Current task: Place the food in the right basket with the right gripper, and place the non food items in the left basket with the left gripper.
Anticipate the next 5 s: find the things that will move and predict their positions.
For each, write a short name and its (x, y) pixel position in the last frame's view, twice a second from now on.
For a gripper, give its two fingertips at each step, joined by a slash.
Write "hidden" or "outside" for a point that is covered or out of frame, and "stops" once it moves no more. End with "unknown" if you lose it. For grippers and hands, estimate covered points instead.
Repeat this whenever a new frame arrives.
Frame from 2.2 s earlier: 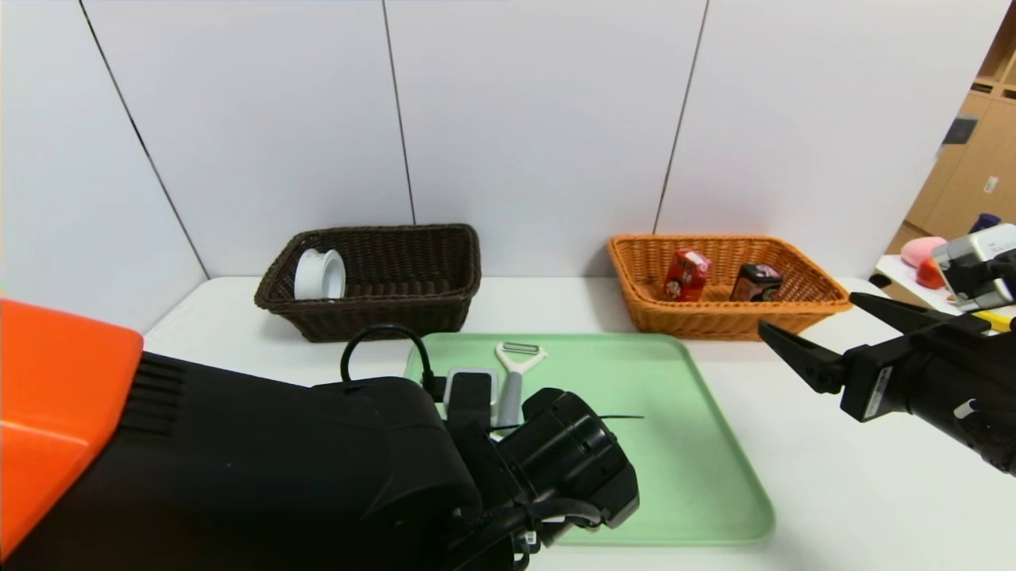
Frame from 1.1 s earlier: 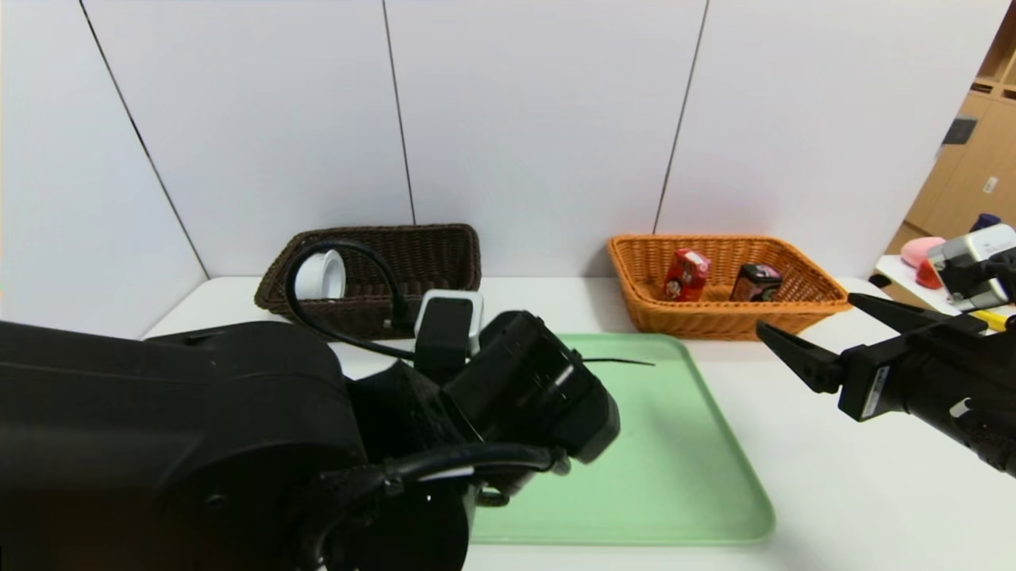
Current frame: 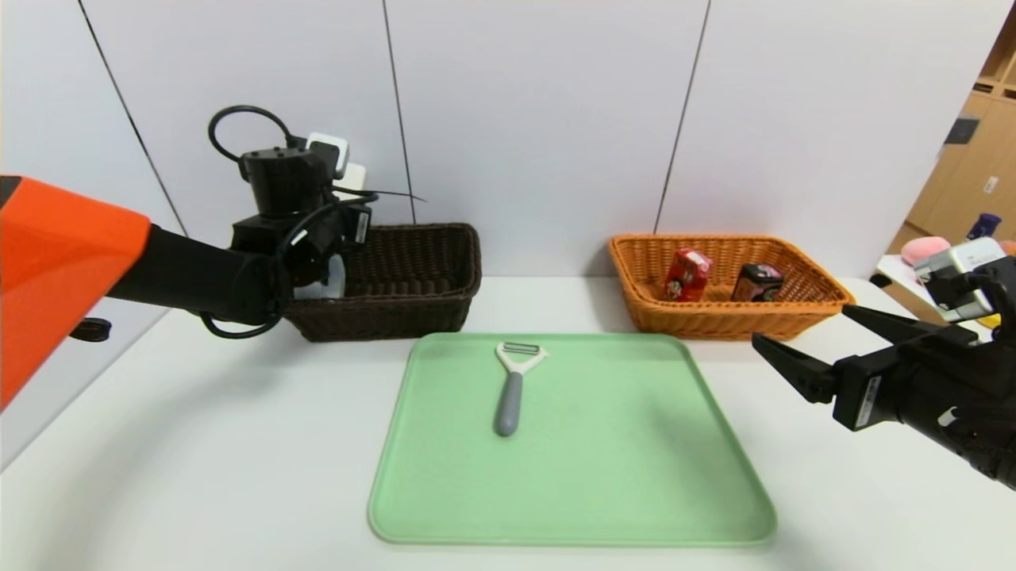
white rectangular block: (341, 182) (350, 214) (373, 256) hidden hidden (386, 274) stops
robot's left gripper: (322, 198)/(358, 205) (331, 226)/(365, 234) (321, 216)/(372, 226) (343, 159)/(410, 171) (421, 226)/(503, 236) (453, 327)/(534, 336) (453, 367)/(527, 376) (456, 381)/(527, 391) (464, 385)/(517, 393) (484, 389)/(495, 391) (486, 382)/(498, 384)
robot's right gripper: (777, 331)/(864, 307) (781, 333)/(869, 311) (780, 334)/(868, 311) (780, 338)/(868, 315) (784, 344)/(873, 321) (784, 353)/(872, 329) (783, 357)/(871, 333) stops

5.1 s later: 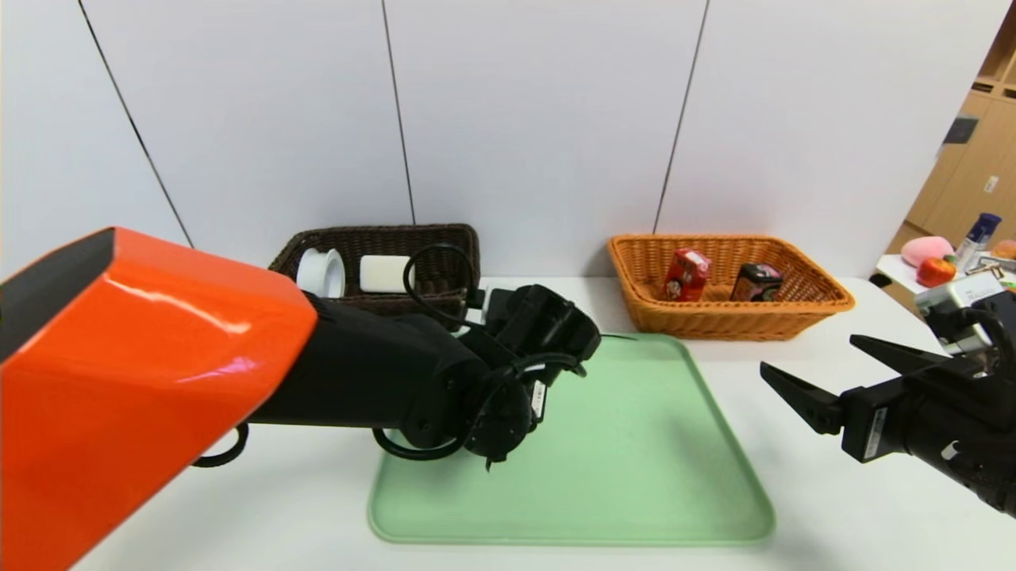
gray-handled peeler: hidden (449, 187) (439, 196) hidden hidden (424, 278) stops
robot's left gripper: (488, 375)/(499, 377) (484, 266)/(498, 267) (423, 201)/(435, 202) (411, 245)/(421, 247) (407, 258)/(417, 259) (393, 246)/(433, 251) (341, 189)/(407, 194) (82, 257)/(197, 264) outside/(47, 466) outside outside
robot's right gripper: (783, 361)/(870, 337) (785, 363)/(873, 339) (787, 369)/(874, 345) (799, 367)/(888, 346) (799, 368)/(889, 349) (800, 369)/(889, 349) (813, 354)/(906, 334) (889, 383)/(995, 367) (977, 432)/outside outside outside

